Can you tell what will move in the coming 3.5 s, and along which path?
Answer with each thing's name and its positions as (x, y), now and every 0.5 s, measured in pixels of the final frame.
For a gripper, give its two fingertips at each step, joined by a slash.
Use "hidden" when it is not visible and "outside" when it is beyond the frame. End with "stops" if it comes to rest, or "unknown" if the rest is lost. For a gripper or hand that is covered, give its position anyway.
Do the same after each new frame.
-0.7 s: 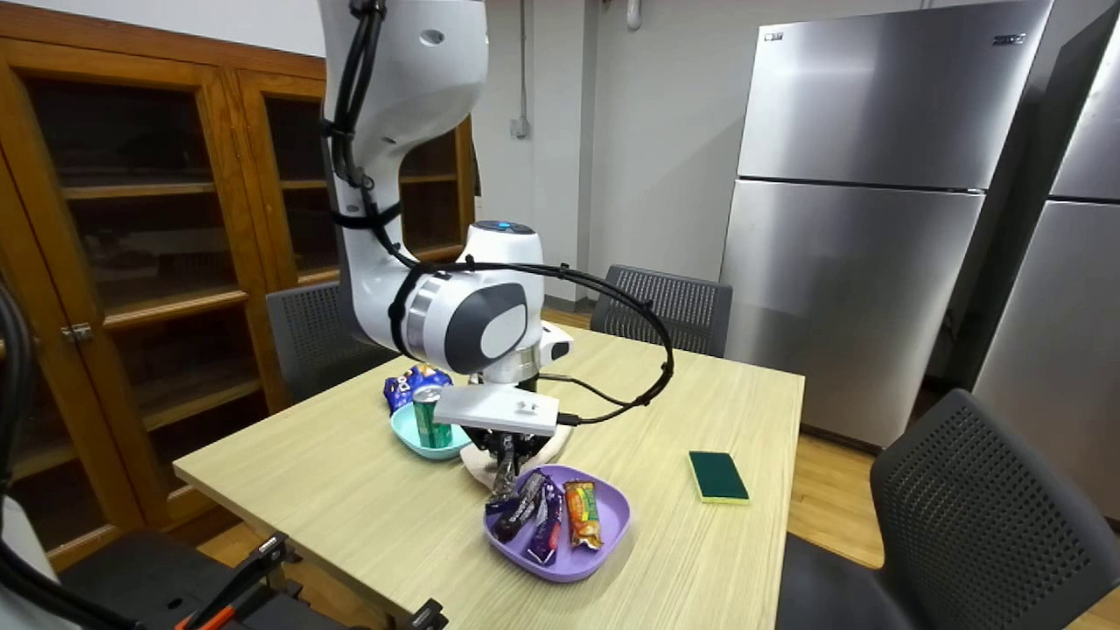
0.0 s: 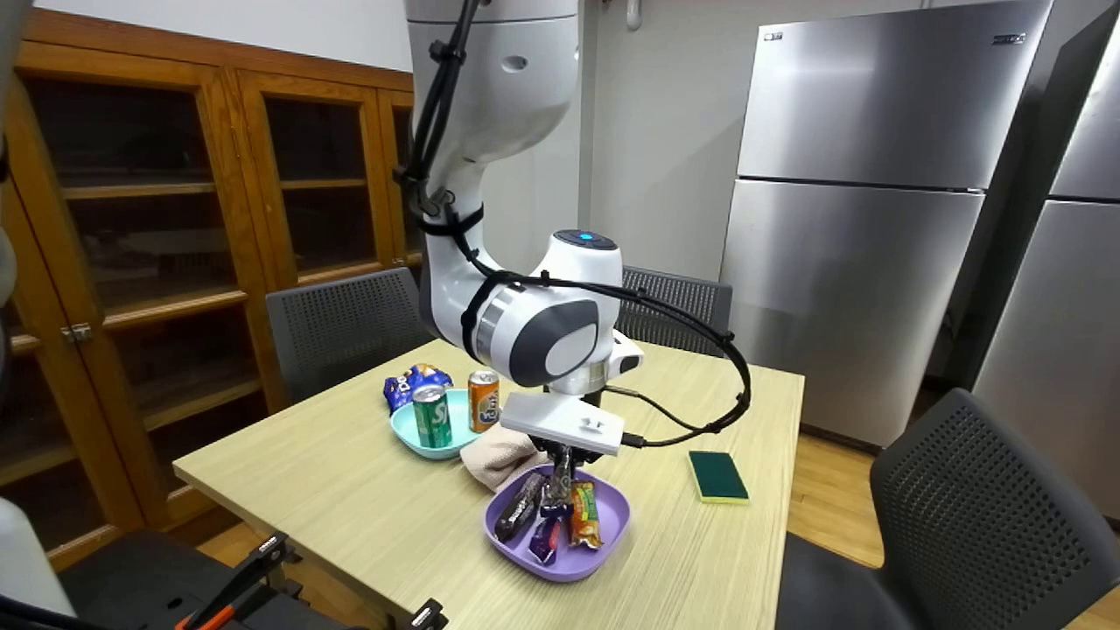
dark silver-wrapped snack bar: (560, 474) (567, 494) (574, 514) (582, 527) (590, 529) stops
gripper: (570, 474)/(558, 471) (584, 482)/(572, 479) (587, 507)/(575, 504) (593, 525)/(580, 520) (606, 509)/(562, 495) (586, 446)/(525, 440) (535, 412)/(475, 415) (491, 414)/(429, 421)

